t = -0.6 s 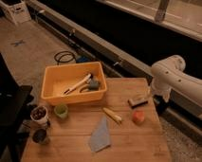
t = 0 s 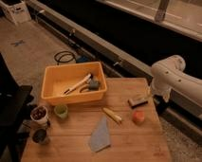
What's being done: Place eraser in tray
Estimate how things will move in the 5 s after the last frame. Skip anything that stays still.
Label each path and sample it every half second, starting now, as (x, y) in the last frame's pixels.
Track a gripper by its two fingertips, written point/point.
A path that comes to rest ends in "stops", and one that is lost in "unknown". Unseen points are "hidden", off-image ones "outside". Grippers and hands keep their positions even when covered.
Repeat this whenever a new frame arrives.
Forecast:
robot's right gripper: (146, 97)/(167, 99) (146, 97)/(167, 99) (146, 97)/(167, 99) (146, 97)/(167, 99) (140, 94)/(161, 95) (127, 93)/(146, 96) (125, 94)/(144, 97) (127, 96)/(145, 102) (130, 95)/(146, 103) (129, 100)/(142, 106) (134, 103)/(137, 105)

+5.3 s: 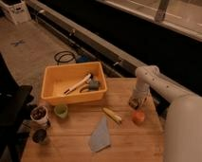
whiteboard eraser with black felt: (138, 102) (137, 96) (132, 90) (119, 84) (113, 81) (107, 80) (95, 78) (78, 75) (73, 75) (71, 76) (62, 81)
robot's right gripper: (135, 103)/(136, 104) (136, 99)/(137, 99) (135, 87)/(137, 87) (119, 82)/(120, 82) (110, 82)/(111, 82) (108, 81)/(110, 81) (94, 75)/(95, 74) (76, 74)/(78, 74) (71, 75)/(72, 75) (70, 76)/(72, 76) (59, 82)/(62, 81)

